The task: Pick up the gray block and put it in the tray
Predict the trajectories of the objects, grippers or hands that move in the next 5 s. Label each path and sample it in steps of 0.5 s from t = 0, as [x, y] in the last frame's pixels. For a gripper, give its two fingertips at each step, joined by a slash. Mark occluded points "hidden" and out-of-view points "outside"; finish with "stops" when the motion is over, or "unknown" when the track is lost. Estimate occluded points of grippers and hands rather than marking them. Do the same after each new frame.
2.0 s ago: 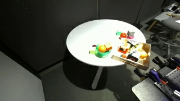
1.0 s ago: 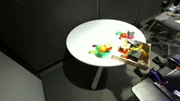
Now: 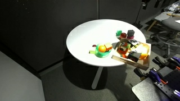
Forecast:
gripper: [156, 8]/[145, 9] [149, 10]/[139, 12] [146, 11]/[136, 12] [143, 11]/[134, 13] [143, 10]/[134, 12] [142, 14]/[133, 15] [139, 18]/[130, 19] [139, 23]/[130, 24] [139, 27]/[131, 29] [137, 29]/[129, 31] [136, 28]/[128, 31]

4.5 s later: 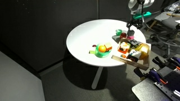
gray block: [131, 33] [131, 33] [131, 33] [131, 33] [133, 30] [136, 30] [140, 33] [143, 37] [144, 41] [144, 45] [145, 48]
gripper: [137, 29]/[129, 31] [136, 28]/[128, 31] [136, 29]/[128, 31] [135, 31]/[129, 33] [134, 30]/[130, 31] [138, 27]/[133, 29] [141, 31]/[136, 33] [145, 35]/[140, 38] [145, 39]/[141, 41] [148, 39]/[142, 43] [148, 35]/[140, 39]

